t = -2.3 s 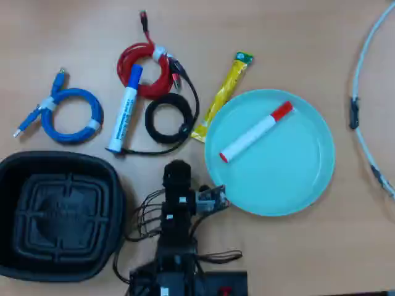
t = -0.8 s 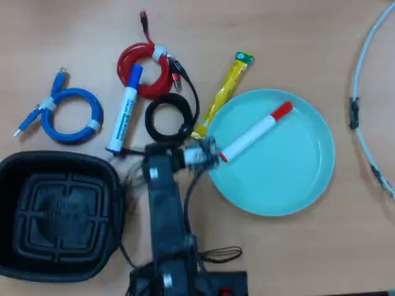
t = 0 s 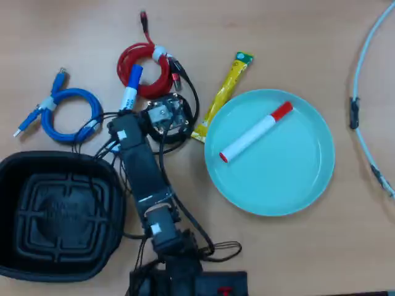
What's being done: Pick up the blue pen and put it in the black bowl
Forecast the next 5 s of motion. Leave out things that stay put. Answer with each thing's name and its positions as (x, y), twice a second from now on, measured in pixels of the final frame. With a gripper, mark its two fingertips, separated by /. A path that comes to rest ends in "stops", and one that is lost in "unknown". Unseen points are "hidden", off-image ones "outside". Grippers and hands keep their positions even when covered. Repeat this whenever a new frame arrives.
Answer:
blue-capped marker pen: (125, 109) (125, 109) (125, 109) (125, 109) (125, 109) (125, 109) (126, 109) (128, 110) (134, 114) (140, 116) (138, 114)
gripper: (134, 129)/(134, 129) (116, 125)/(128, 127) (108, 115)/(120, 116) (99, 112)/(120, 116) (105, 113)/(127, 118) (108, 115)/(129, 121) (110, 116)/(129, 122) (123, 123)/(126, 124) (124, 125)/(126, 127) (127, 119)/(128, 121) (126, 106)/(127, 109)

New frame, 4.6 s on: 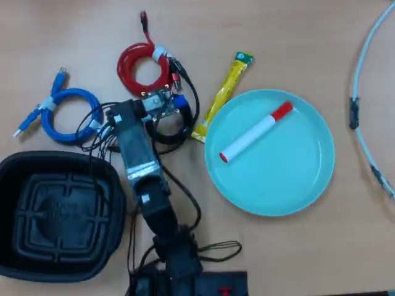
blue-capped marker pen: (141, 117) (137, 113) (111, 122) (69, 169) (62, 196) (64, 210) (70, 220) (71, 220) (61, 219) (43, 219) (43, 219)
gripper: (128, 116)/(129, 119) (124, 103)/(125, 106) (92, 112)/(94, 115) (39, 174)/(43, 176) (38, 208)/(42, 208) (43, 220)/(46, 220) (48, 232)/(51, 232) (48, 232)/(51, 232) (39, 233)/(56, 233) (47, 233)/(63, 232) (55, 206)/(55, 206)

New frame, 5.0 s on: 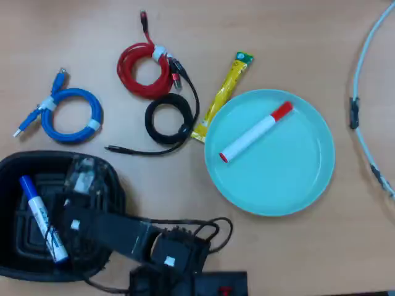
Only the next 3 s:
blue-capped marker pen: (43, 219) (60, 205) stops
black square bowl: (58, 216) (68, 202) stops
gripper: (55, 206)/(55, 206) (110, 153)/(110, 153) (119, 159)/(119, 159) (165, 176)/(165, 176) (168, 185)/(168, 185) (175, 189)/(175, 189) (176, 196)/(176, 196)

